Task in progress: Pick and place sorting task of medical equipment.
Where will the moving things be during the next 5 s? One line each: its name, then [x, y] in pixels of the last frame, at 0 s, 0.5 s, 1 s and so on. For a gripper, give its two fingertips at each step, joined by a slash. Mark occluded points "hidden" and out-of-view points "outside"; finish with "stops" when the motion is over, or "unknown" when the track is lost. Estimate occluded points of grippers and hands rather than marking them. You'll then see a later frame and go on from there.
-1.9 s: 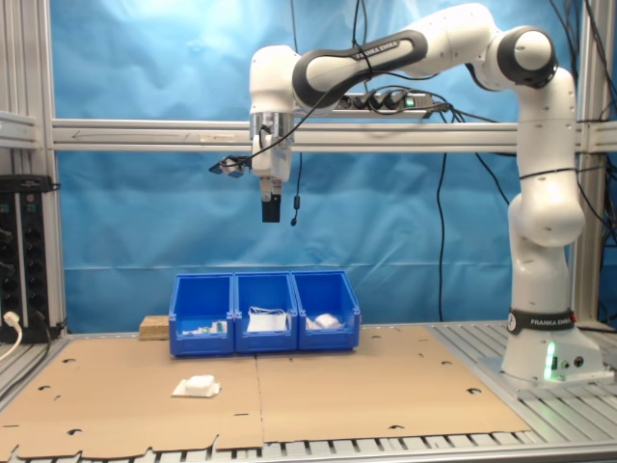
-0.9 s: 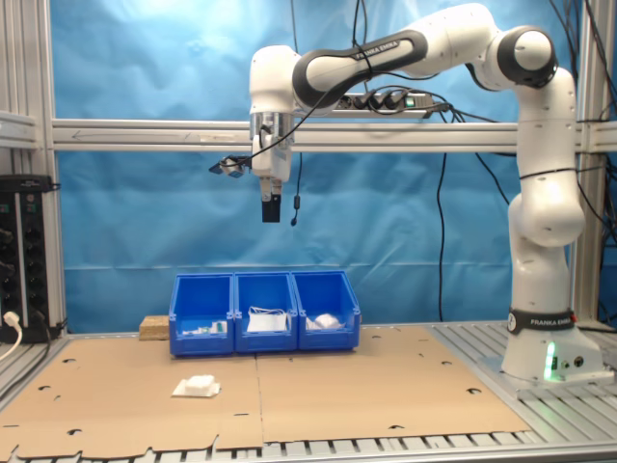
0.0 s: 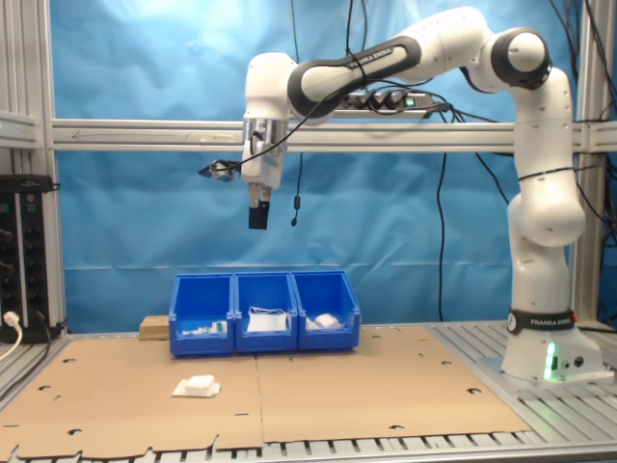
gripper: [262, 231]/[253, 231] [247, 286]/[236, 289] [235, 322]/[222, 328] [214, 335]/[201, 342] [207, 339]/[193, 346] [205, 356]/[192, 364] [209, 373]/[195, 382] [209, 385]/[196, 394] stops

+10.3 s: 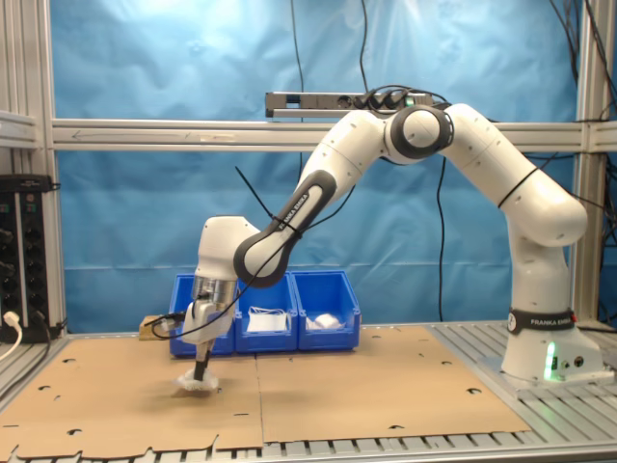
white packaged gauze roll: [198, 381] [216, 318] [254, 296] [292, 274] [318, 260] [323, 260] [322, 261] [322, 297] [322, 321] stops
gripper: [200, 381]/[199, 382] [220, 320]/[219, 320] [262, 263]/[261, 263] [301, 261]/[299, 261] [323, 261]/[321, 262] [325, 261]/[323, 262] [324, 262]/[322, 263] [323, 262]/[322, 262] [327, 261]/[316, 263] [323, 256]/[304, 260] [283, 235]/[270, 238]

